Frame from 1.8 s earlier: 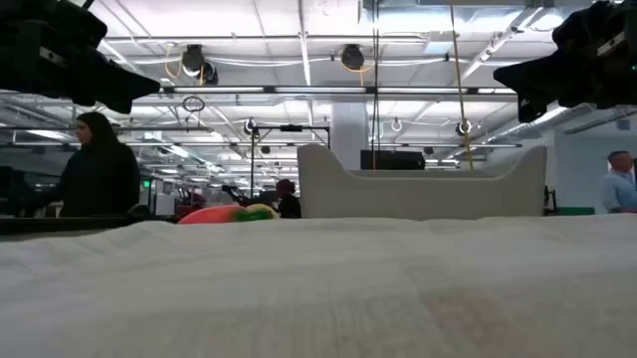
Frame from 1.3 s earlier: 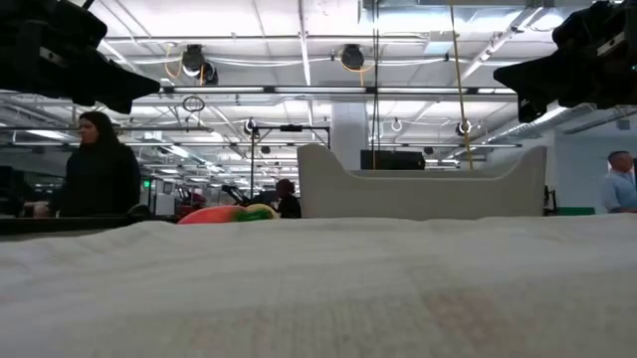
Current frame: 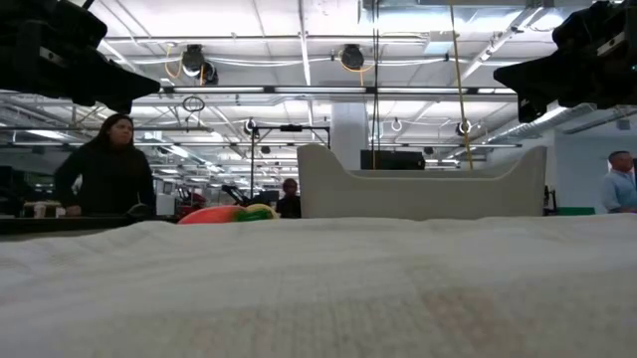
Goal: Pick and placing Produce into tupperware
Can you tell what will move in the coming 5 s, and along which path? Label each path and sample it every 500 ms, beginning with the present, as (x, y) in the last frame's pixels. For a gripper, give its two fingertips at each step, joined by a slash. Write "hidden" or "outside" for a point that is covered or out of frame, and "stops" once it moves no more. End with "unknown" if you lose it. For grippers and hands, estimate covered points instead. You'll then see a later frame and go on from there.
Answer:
robot's left gripper: (158, 87)/(157, 86) (158, 87)/(157, 86) (158, 87)/(157, 86) (158, 87)/(157, 86) (158, 87)/(157, 86) (160, 76)/(158, 74) (162, 79)/(161, 77) (166, 75)/(164, 74) (187, 67)/(186, 66) (205, 35)/(204, 33) (226, 10)/(224, 8)

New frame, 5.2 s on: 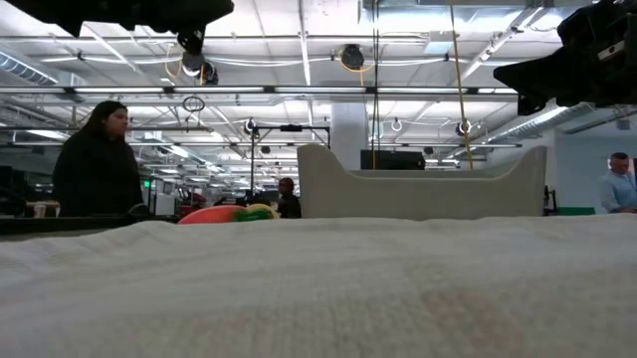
robot's left gripper: (233, 4)/(232, 2) (246, 7)/(245, 4) (256, 16)/(254, 14) (254, 40)/(253, 38) (245, 50)/(243, 48) (233, 51)/(231, 49) (229, 52)/(227, 50) (232, 53)/(229, 48) (238, 60)/(219, 32) (251, 90)/(229, 66) (259, 132)/(234, 113)

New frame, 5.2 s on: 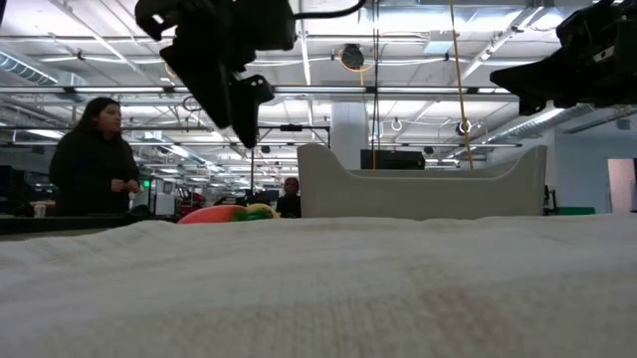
orange toy carrot: (225, 222) (225, 222) (225, 222) (225, 222) (225, 222) (225, 222) (227, 217) (239, 185) (255, 145) (277, 103) (289, 78)
robot's left gripper: (257, 149)/(230, 132) (258, 184)/(230, 171) (250, 211)/(218, 201) (246, 229)/(214, 223) (240, 244)/(205, 242) (242, 249)/(208, 247) (232, 234)/(216, 232) (246, 197)/(230, 194) (263, 152)/(247, 146) (279, 114)/(267, 107) (292, 86)/(283, 77)

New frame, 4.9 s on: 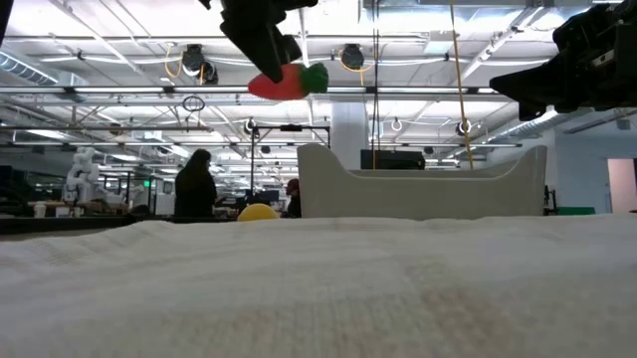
orange toy carrot: (288, 82) (296, 74) (320, 63) (353, 46) (368, 67) (380, 98) (391, 129) (392, 152) (393, 172) (391, 177) hidden
robot's left gripper: (292, 91)/(283, 83) (294, 86)/(287, 77) (322, 75)/(317, 66) (352, 53)/(350, 43) (388, 79)/(386, 70) (399, 85)/(398, 75) (393, 136)/(395, 129) (397, 158)/(399, 152) (390, 183)/(390, 180) (387, 200)/(386, 200) (390, 210)/(389, 210)

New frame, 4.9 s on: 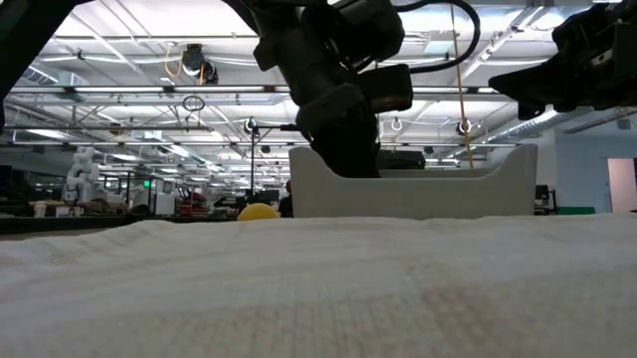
robot's left gripper: (391, 210)/(389, 210) (383, 188)/(381, 188) (383, 206)/(385, 206) (386, 217)/(388, 219) (386, 218)/(387, 219) (389, 229)/(389, 232) (387, 229)/(388, 234) (396, 214)/(398, 217) (405, 165)/(405, 163) (402, 163)/(402, 163) (398, 152)/(398, 152)

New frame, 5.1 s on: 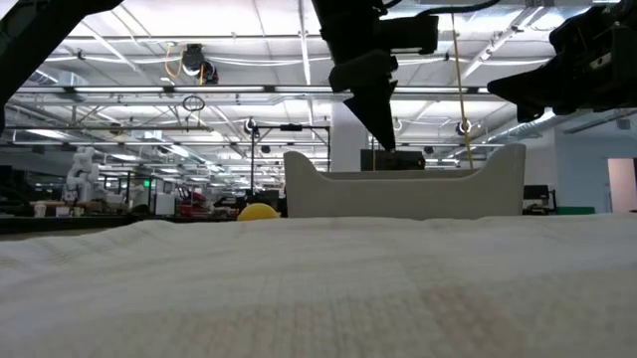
grey plastic bin: (404, 190) (409, 190) (413, 189) stops
robot's left gripper: (394, 147)/(394, 147) (361, 170)/(361, 170) (351, 175)/(351, 175) (347, 176)/(347, 176) (357, 146)/(357, 146) (360, 79)/(360, 79) (327, 21)/(327, 21) (303, 47)/(303, 47) (253, 70)/(253, 70) (237, 106)/(237, 106) (236, 106)/(236, 106)

